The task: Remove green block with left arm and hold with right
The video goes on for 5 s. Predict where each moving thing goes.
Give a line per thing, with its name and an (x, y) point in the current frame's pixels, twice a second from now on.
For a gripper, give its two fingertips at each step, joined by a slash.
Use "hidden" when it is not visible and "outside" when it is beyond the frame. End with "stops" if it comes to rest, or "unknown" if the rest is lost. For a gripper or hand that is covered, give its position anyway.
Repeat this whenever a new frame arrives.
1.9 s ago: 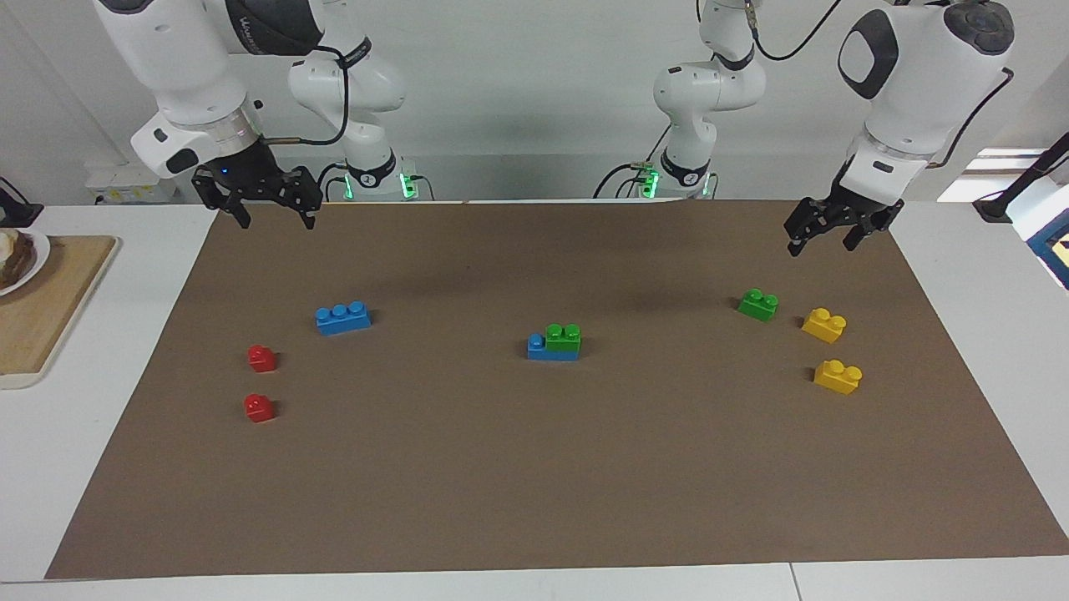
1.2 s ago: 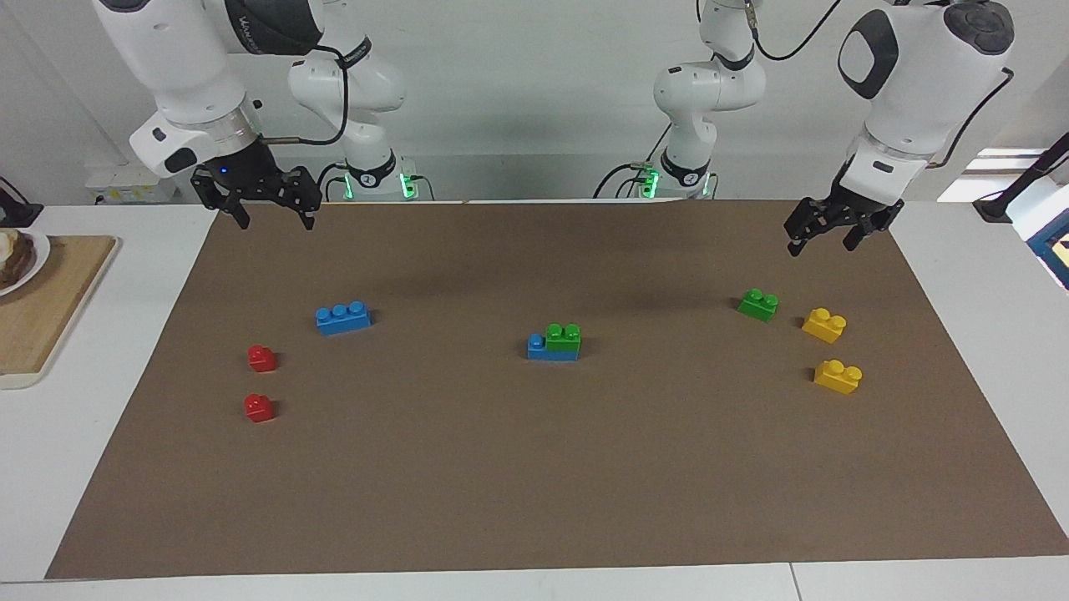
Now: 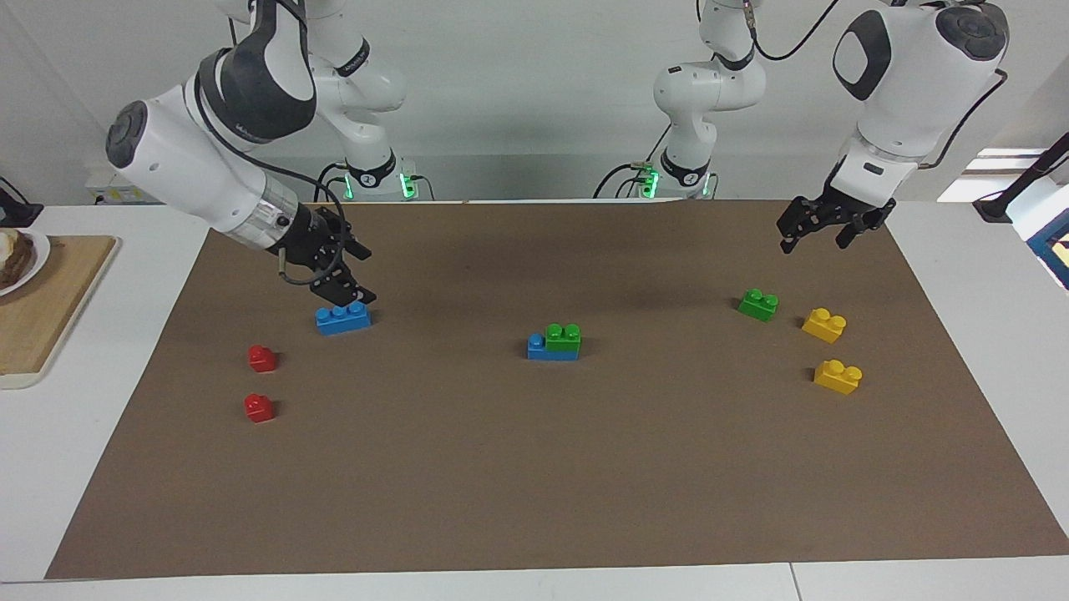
robot's left gripper: (790, 248)/(841, 243) (770, 251)/(814, 235) (725, 261)/(740, 226) (680, 277)/(674, 238) (619, 303)/(613, 265) (601, 326)/(592, 288) (586, 338)/(574, 300) (580, 350)/(569, 312) stops
robot's right gripper: (366, 257)/(370, 297) (422, 291)/(423, 333) (460, 297)/(459, 339) (490, 306)/(489, 346) (505, 317)/(502, 357) (523, 323)/(521, 360) (532, 327)/(530, 364) (535, 330)/(533, 366) (536, 334)/(533, 370) (541, 333)/(538, 368) (541, 344)/(539, 367)

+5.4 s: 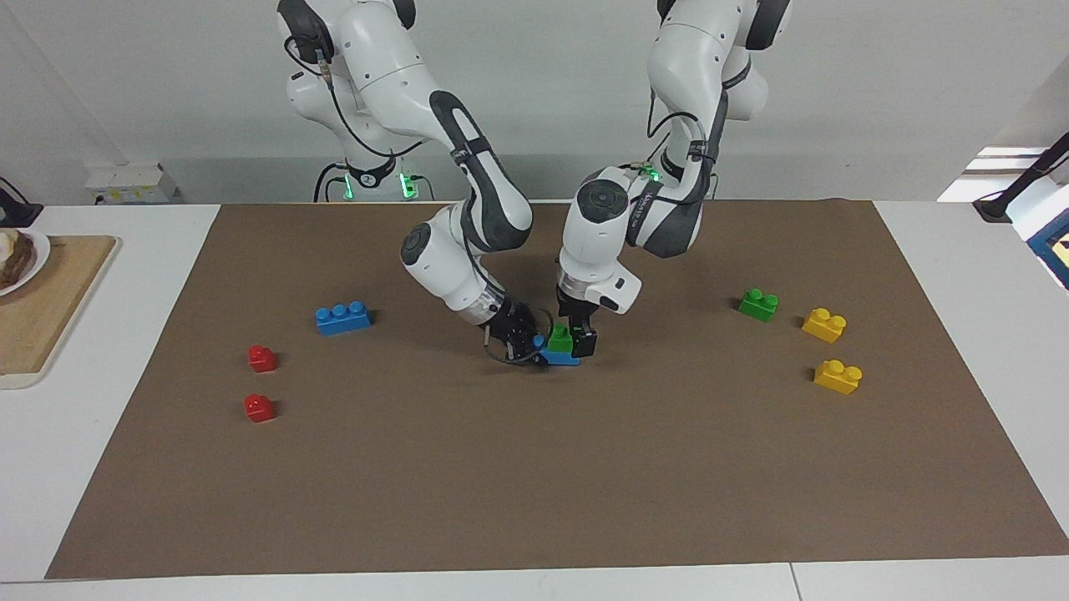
green toy block: (563, 339) (563, 339) (563, 335) (602, 330) (656, 326) (707, 325) (750, 336) (765, 350) (769, 359) stops
long blue toy block: (556, 351) (556, 351) (558, 351) (509, 355) (442, 360) (387, 365) (365, 369) stops
robot's left gripper: (578, 356)/(565, 319) (575, 352)/(567, 330) (575, 349)/(570, 334) (592, 321)/(586, 307) (655, 331)/(654, 315) (723, 340)/(726, 326) (769, 351)/(772, 338) (777, 369)/(781, 356) (781, 375)/(785, 361) (781, 375)/(785, 362) (781, 382)/(792, 351)
robot's right gripper: (543, 350)/(543, 363) (544, 350)/(543, 363) (544, 350)/(543, 363) (544, 350)/(543, 363) (493, 364)/(496, 377) (348, 374)/(350, 388) (345, 374)/(345, 389) (352, 372)/(352, 387) (350, 372)/(350, 389) (328, 364)/(325, 403) (276, 350)/(289, 381)

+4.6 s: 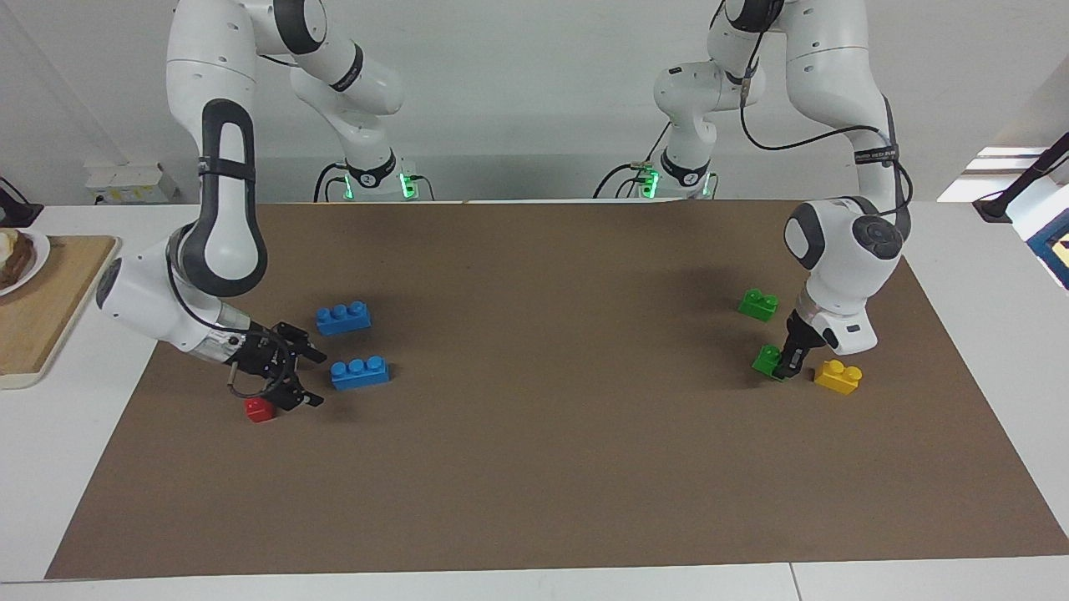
robot's left gripper: (781, 375)/(785, 362) (783, 382)/(794, 349) (803, 353)/(825, 323) (808, 295)/(850, 279) (806, 253)/(854, 243) (803, 237)/(855, 232) stops
robot's right gripper: (324, 363)/(321, 402) (268, 347)/(286, 374) (209, 306)/(257, 310) (224, 231)/(283, 225) (229, 232)/(289, 227) (230, 233)/(290, 227) (230, 233)/(289, 228) (237, 234)/(297, 228) (221, 233)/(281, 229) (219, 232)/(279, 229) (208, 233)/(270, 231)

